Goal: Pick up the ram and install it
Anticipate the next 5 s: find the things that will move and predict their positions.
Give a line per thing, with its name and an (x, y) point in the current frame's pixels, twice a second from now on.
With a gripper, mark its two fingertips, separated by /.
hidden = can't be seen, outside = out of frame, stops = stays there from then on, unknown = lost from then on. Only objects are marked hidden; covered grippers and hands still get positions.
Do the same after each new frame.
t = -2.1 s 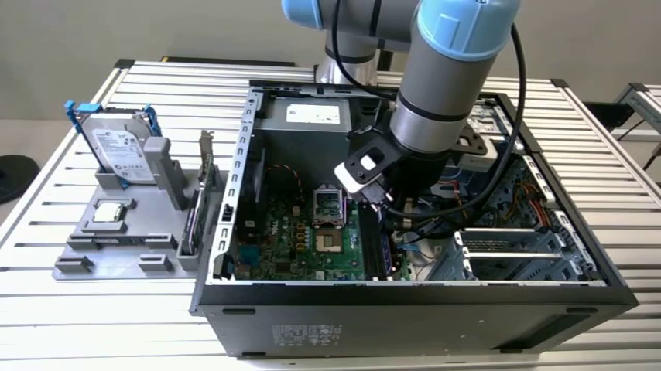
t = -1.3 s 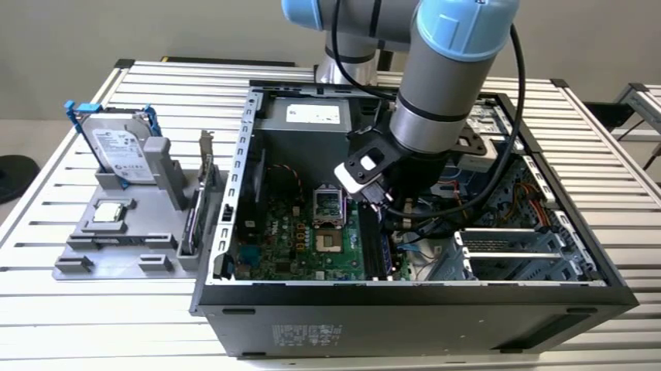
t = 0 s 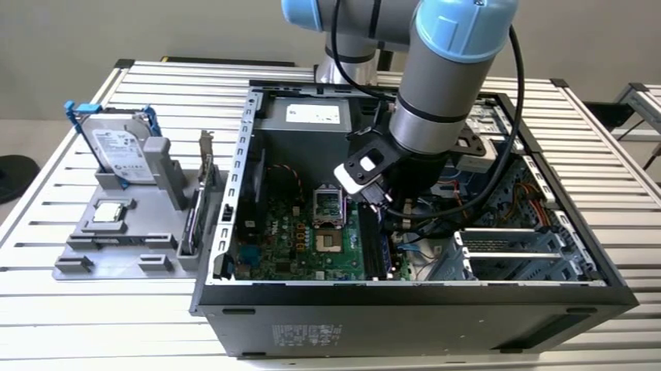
gripper: (386, 233)/(386, 233) (386, 233)/(386, 233) (386, 233)/(386, 233) (386, 233)/(386, 233) (386, 233)/(386, 233) (386, 233)/(386, 233) (386, 232)/(386, 232) (386, 230)/(386, 230) (390, 222)/(390, 222) (393, 212)/(393, 212) (397, 203)/(397, 203)

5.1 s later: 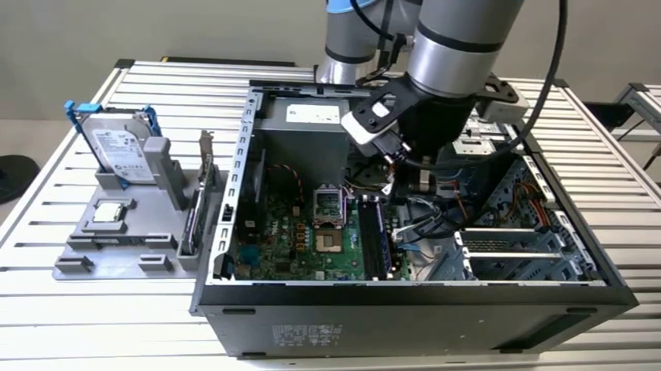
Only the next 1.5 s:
gripper: (397, 201)/(397, 201) (401, 190)/(401, 190) (406, 178)/(406, 178) (410, 168)/(410, 168)

